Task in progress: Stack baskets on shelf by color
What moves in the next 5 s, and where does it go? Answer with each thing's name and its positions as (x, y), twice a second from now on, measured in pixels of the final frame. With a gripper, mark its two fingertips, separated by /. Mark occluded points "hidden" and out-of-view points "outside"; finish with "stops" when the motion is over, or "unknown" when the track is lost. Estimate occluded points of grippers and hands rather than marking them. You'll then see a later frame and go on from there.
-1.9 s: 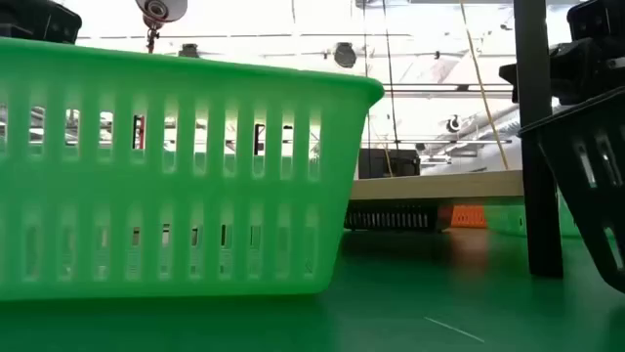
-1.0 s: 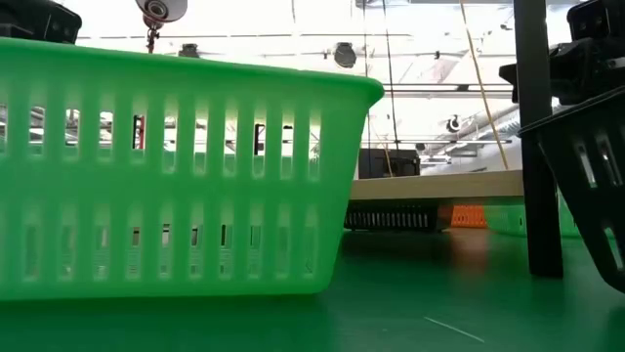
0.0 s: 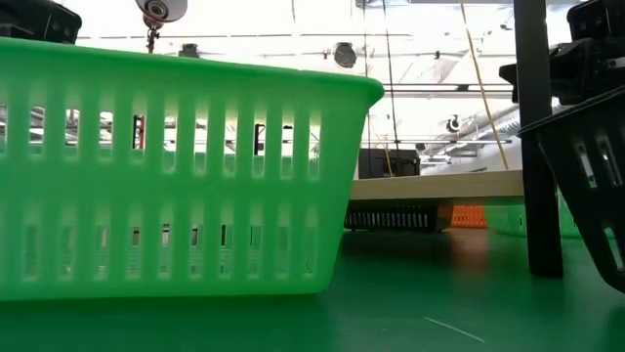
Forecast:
robot's left gripper: (145, 74)/(142, 73) (145, 74)/(142, 72) (145, 74)/(142, 73) (145, 74)/(142, 73) (145, 74)/(142, 72) (145, 73)/(142, 72) (146, 69)/(143, 67) (146, 69)/(143, 67) (146, 69)/(143, 68) (146, 69)/(143, 68) outside
robot's right gripper: (504, 92)/(504, 92) (504, 92)/(504, 92) (504, 92)/(504, 92) (504, 92)/(504, 92) (504, 92)/(504, 92) (504, 92)/(504, 92) (503, 75)/(503, 75) (503, 32)/(503, 32) outside outside outside

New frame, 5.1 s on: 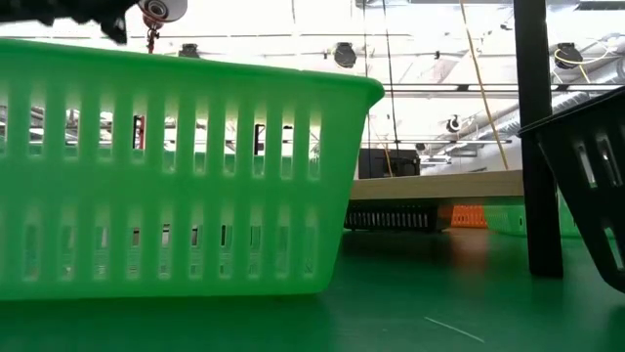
black slotted plastic basket: (394, 208) (394, 208) (394, 208) (394, 208) (394, 208) (394, 208) (398, 204) (393, 207) (391, 207) (391, 204) (390, 185)
robot's right gripper: outside outside (427, 51)/(427, 51) (422, 91)/(423, 92) (413, 152)/(415, 154) (411, 187)/(412, 187) (415, 201)/(415, 201) (410, 194)/(412, 193) (416, 200)/(417, 199) (415, 204)/(415, 203) (409, 184)/(410, 184)

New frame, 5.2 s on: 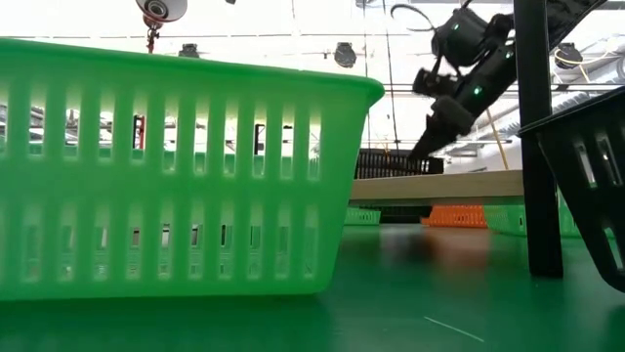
black slotted plastic basket: (390, 177) (395, 142) (391, 128) (386, 114) (381, 100) (323, 103) (282, 110) (260, 127) (234, 154) (219, 174) (219, 172)
robot's left gripper: outside (330, 6)/outside (372, 58)/(378, 58) (364, 76)/(365, 77) (359, 61)/(359, 61) (294, 60)/(295, 59) (255, 49)/(257, 48) (218, 96)/(219, 96) (198, 126)/(202, 127) (201, 134)/(204, 135) (204, 124)/(216, 127)
robot's right gripper: (408, 160)/(408, 160) (406, 120)/(406, 121) (398, 97)/(398, 97) (395, 88)/(395, 88) (397, 66)/(395, 68) (430, 6)/(425, 14) (435, 9)/(431, 18) stops

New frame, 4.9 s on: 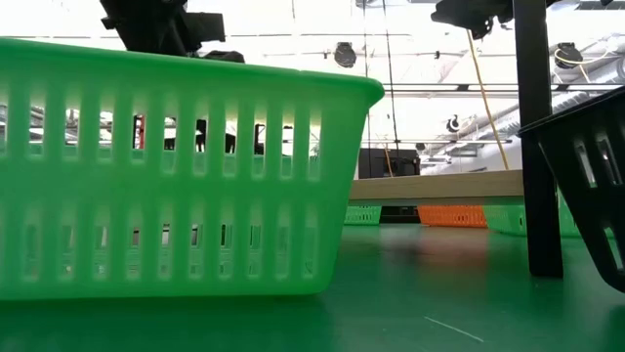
robot's left gripper: (198, 131)/(210, 134) (265, 62)/(278, 56) (321, 67)/(335, 60) (268, 126)/(281, 122) (205, 139)/(217, 142) (184, 132)/(195, 136) (240, 133)/(252, 134) (228, 164)/(239, 168) (230, 124)/(240, 125) (264, 154)/(277, 152) (242, 118)/(255, 118)

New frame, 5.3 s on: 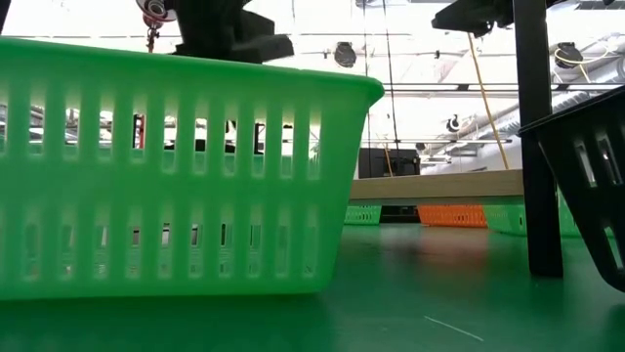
robot's left gripper: (228, 133)/(245, 134) (226, 140)/(245, 142) (236, 156)/(251, 157) (242, 156)/(257, 156) (244, 155)/(255, 156) (248, 155)/(251, 155) (246, 156)/(250, 156) (246, 156)/(250, 156) (244, 156)/(253, 156) (269, 101)/(282, 98) (273, 27)/(280, 26)
robot's right gripper: (435, 21)/(431, 26) (435, 21)/(431, 26) (434, 16)/(430, 22) (434, 16)/(430, 22) (434, 16)/(430, 22) (434, 16)/(430, 22) (434, 16)/(430, 22) (434, 16)/(430, 22) (434, 16)/(430, 22) (433, 17)/(430, 23) outside

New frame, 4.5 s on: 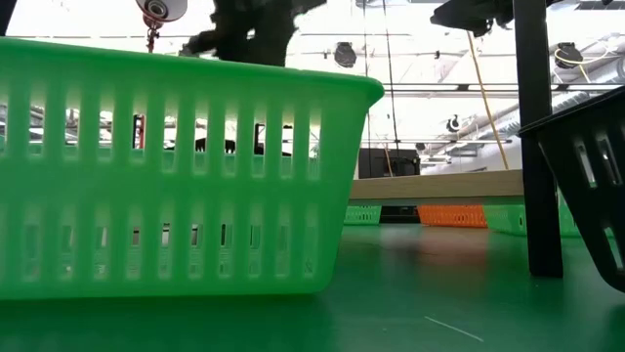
black slotted plastic basket: (603, 186) (603, 186) (603, 186) (603, 186) (603, 186) (603, 186) hidden hidden hidden (381, 2) (393, 4)
robot's left gripper: (269, 101)/(282, 98) (273, 27)/(280, 26) (274, 30)/(281, 29) (281, 25)/(290, 21) (290, 25)/(298, 21) (309, 13)/(317, 8) (314, 9)/(322, 4) outside outside outside outside
robot's right gripper: (433, 17)/(430, 23) outside outside outside outside outside outside outside outside outside (405, 0)/(404, 2)

